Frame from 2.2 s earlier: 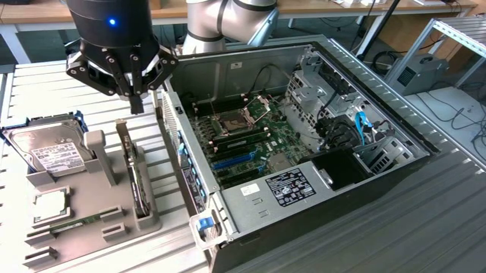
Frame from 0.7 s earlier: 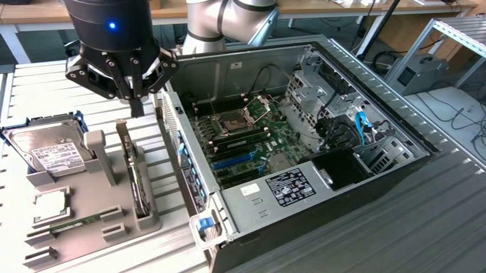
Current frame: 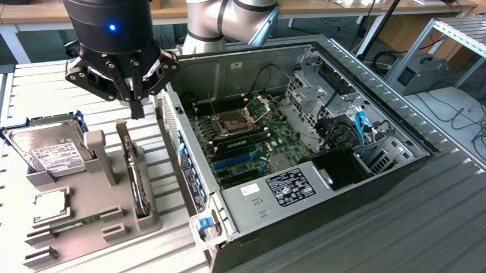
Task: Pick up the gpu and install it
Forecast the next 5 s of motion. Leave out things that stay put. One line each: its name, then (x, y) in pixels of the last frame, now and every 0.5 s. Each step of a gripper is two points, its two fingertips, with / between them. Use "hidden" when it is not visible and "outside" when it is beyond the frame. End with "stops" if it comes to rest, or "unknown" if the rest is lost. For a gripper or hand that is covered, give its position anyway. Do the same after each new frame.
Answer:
gripper: (139, 115)/(139, 115) (140, 115)/(139, 115) (140, 116)/(139, 116) (140, 117)/(140, 117) (141, 120)/(140, 120) (143, 128)/(143, 128) (145, 136)/(145, 136) (145, 136)/(145, 136) (145, 136)/(145, 136) (153, 135)/(137, 138) (157, 134)/(133, 138)

